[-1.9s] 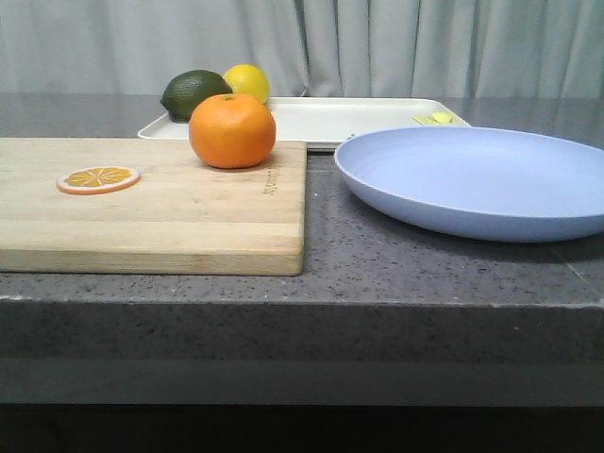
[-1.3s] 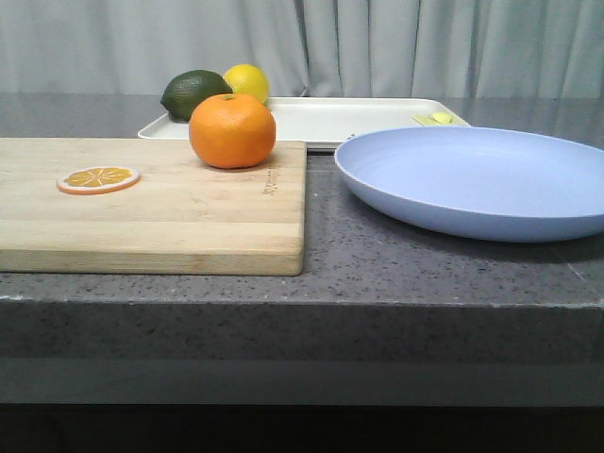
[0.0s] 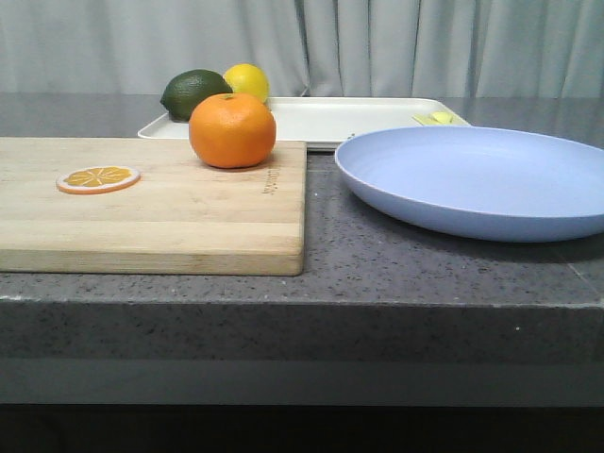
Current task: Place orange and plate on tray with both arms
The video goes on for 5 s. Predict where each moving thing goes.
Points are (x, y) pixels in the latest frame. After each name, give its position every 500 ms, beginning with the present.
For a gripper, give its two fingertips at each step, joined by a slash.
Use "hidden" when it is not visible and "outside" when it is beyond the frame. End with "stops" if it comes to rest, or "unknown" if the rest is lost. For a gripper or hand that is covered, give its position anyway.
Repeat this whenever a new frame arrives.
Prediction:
whole orange: (232, 131) (232, 131) (232, 131) (232, 131) (232, 131) (232, 131) (230, 127) (264, 121) (343, 134) (422, 146) (470, 154)
left gripper: outside outside outside outside outside (191, 106)/(286, 121) (188, 120)/(282, 140) (223, 118)/(317, 140) (301, 127)/(401, 153) (380, 135)/(485, 167) (409, 98)/(524, 125)

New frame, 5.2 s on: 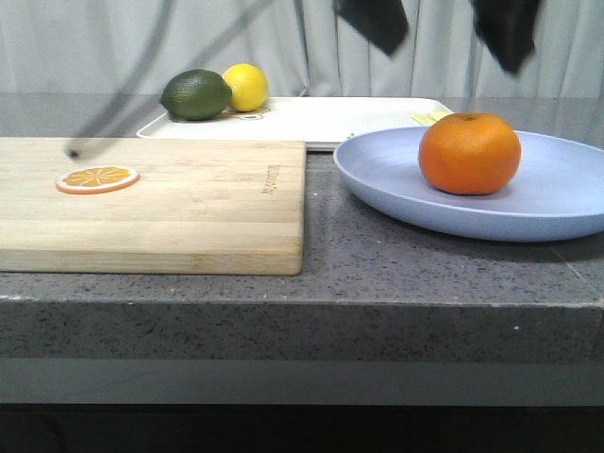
whole orange: (470, 154) (470, 154) (470, 154) (470, 154) (470, 154) (470, 154) (470, 154) (466, 153) (460, 152) (430, 138) (386, 116)
light blue plate: (482, 182) (482, 182) (482, 182) (482, 182) (482, 182) (482, 182) (482, 182) (479, 182) (473, 181) (442, 163) (397, 137)
right gripper: outside outside outside outside (588, 134)/(602, 181) (580, 146)/(602, 195) (575, 161)/(602, 209) (582, 171)/(602, 214) (594, 181)/(602, 215) (559, 166)/(566, 192) (499, 138)/(507, 157)

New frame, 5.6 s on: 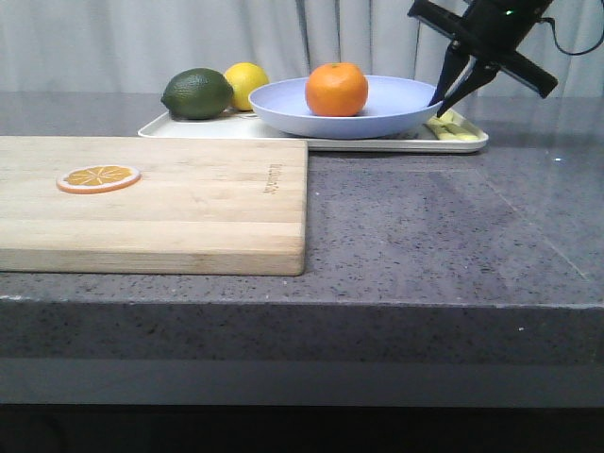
right gripper: (429, 105)/(439, 116) (422, 107)/(430, 119) (416, 83)/(441, 98) (412, 63)/(450, 82) outside outside outside outside outside outside outside

